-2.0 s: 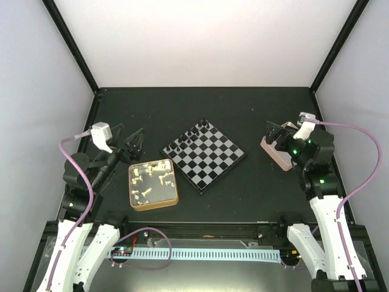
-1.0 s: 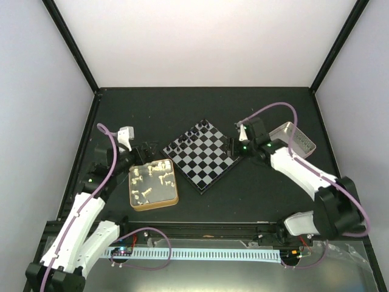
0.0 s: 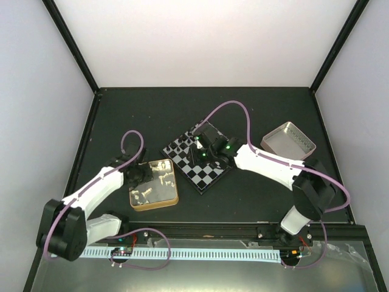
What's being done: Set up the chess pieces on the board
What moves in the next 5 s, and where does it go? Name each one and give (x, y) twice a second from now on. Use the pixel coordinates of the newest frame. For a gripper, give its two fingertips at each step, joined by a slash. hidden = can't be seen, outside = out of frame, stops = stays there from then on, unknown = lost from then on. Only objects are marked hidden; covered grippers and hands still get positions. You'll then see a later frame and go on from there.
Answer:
white chess piece: hidden hidden (159, 159) (177, 162) (183, 165) (185, 166) (189, 161) (192, 158) (195, 153) hidden hidden
white chess piece: (161, 179) (161, 179) (160, 180) (157, 181) (154, 184) stops
left gripper: (141, 180)/(151, 177) (138, 176)/(144, 174) (150, 165)/(152, 167) (178, 161)/(179, 167) (183, 165)/(184, 168) (185, 161)/(184, 166) (188, 159)/(188, 163) (191, 157)/(191, 160) (194, 152)/(194, 155) (200, 153)/(201, 156) (208, 160)/(210, 163)
right gripper: (188, 155)/(191, 164) (190, 154)/(192, 163) (189, 152)/(191, 160) (182, 154)/(183, 161) (182, 158)/(184, 164) (185, 158)/(187, 165) (188, 156)/(190, 165) (193, 153)/(196, 162) (214, 144)/(216, 156) (230, 142)/(231, 155) (242, 148)/(241, 159)

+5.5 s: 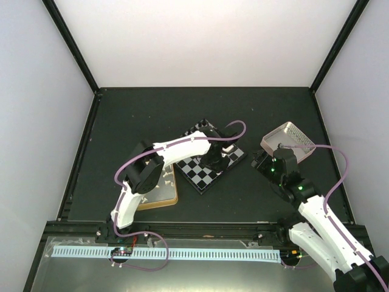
white chess piece: (154, 186) (154, 186) (154, 186) hidden hidden hidden hidden hidden (175, 161) (184, 161) hidden
left gripper: (216, 168)/(221, 170) (216, 168)/(221, 170) (215, 166)/(222, 170) (188, 174)/(194, 176) (161, 183)/(167, 183) (155, 185)/(161, 184) (156, 184)/(161, 183) (162, 174)/(165, 174) (176, 159)/(175, 162) (182, 158)/(182, 162) (176, 156)/(177, 162)
right gripper: (255, 153)/(252, 164) (255, 153)/(252, 164) (255, 153)/(252, 164) (247, 152)/(244, 162) (238, 151)/(236, 160) (236, 150)/(234, 160) (236, 150)/(234, 160) (218, 154)/(217, 164) (182, 163)/(184, 169) (183, 161)/(185, 165) (194, 166)/(196, 169)

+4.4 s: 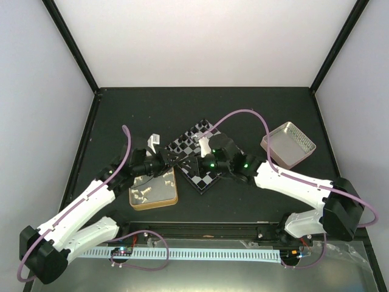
white chess piece: (184, 161) hidden hidden hidden hidden (213, 175) stops
white chess pawn: (173, 184) (173, 184) (173, 184) (173, 184) (173, 184) (173, 184) (173, 184) hidden hidden (188, 176) hidden
left gripper: (183, 158)/(182, 162) (177, 156)/(177, 162) (170, 155)/(172, 162) (166, 154)/(169, 163) (166, 159)/(169, 167) (166, 164)/(168, 171) (168, 172)/(170, 177) (171, 181)/(172, 185) (167, 179)/(168, 182) (185, 175)/(186, 178) (192, 177)/(193, 180)
right gripper: (182, 161)/(183, 165) (192, 165)/(194, 168) (203, 170)/(206, 172) (209, 173)/(213, 174) (207, 170)/(212, 173) (206, 167)/(211, 172) (204, 164)/(209, 170) (204, 164)/(208, 169) (205, 165)/(210, 170) (224, 170)/(226, 177) (230, 168)/(231, 175)

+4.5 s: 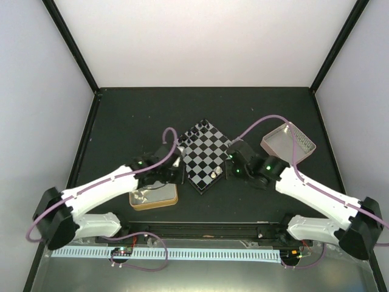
white chess pawn: (188, 176) hidden hidden (198, 181) (198, 181) hidden hidden hidden hidden hidden (196, 180)
left gripper: (187, 175)/(187, 178) (192, 177)/(193, 180) (197, 179)/(199, 182) (196, 178)/(200, 181) (179, 168)/(181, 173) (161, 175)/(162, 181) (161, 177)/(162, 182) (164, 177)/(163, 182) (166, 177)/(165, 182) stops
right gripper: (226, 170)/(227, 178) (230, 167)/(232, 175) (235, 164)/(236, 172) (235, 165)/(236, 172) (222, 167)/(224, 174) (200, 178)/(204, 182) (194, 179)/(199, 182) (192, 177)/(196, 182) (189, 176)/(194, 180) (190, 173)/(194, 179) (190, 171)/(193, 178)

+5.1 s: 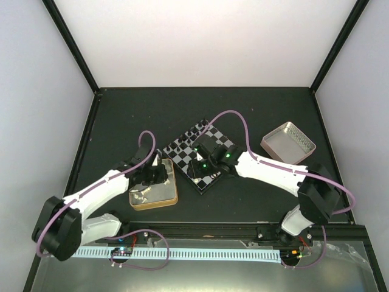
white chess pawn: (168, 182) hidden hidden hidden hidden hidden hidden (182, 165) (187, 167) (189, 168) (194, 163)
left gripper: (167, 176)/(165, 181) (167, 178)/(165, 183) (167, 180)/(165, 185) (167, 182)/(165, 186) (167, 183)/(165, 187) (166, 184)/(165, 187) (169, 177)/(168, 181) (183, 165)/(183, 168) (188, 167)/(188, 170) (188, 167)/(189, 171) (186, 165)/(187, 170)
right gripper: (188, 170)/(191, 177) (188, 170)/(191, 177) (187, 170)/(191, 177) (187, 170)/(191, 177) (188, 170)/(191, 177) (188, 169)/(191, 177) (188, 164)/(190, 172) (184, 161)/(186, 166) (185, 162)/(188, 166) (186, 164)/(188, 168) (193, 160)/(195, 164)

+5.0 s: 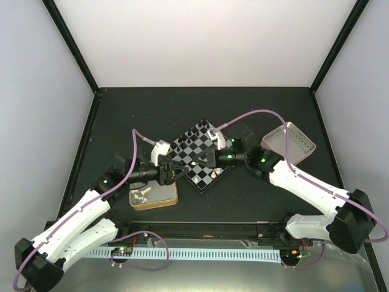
white chess pawn: (194, 163) hidden hidden hidden hidden hidden hidden hidden hidden hidden (202, 174)
left gripper: (187, 165)/(188, 170) (177, 164)/(177, 171) (168, 163)/(167, 172) (162, 163)/(161, 172) (162, 162)/(162, 171) (163, 162)/(163, 171) (164, 163)/(164, 172) (166, 164)/(165, 173) (166, 165)/(165, 174) (166, 169)/(164, 177) (165, 174)/(163, 182)
right gripper: (193, 160)/(194, 164) (195, 166)/(198, 169) (198, 171)/(201, 174) (197, 175)/(200, 178) (192, 176)/(196, 179) (192, 175)/(196, 178) (195, 176)/(199, 179) (198, 176)/(202, 178) (199, 176)/(203, 178) (203, 171)/(208, 176) (212, 166)/(215, 174)

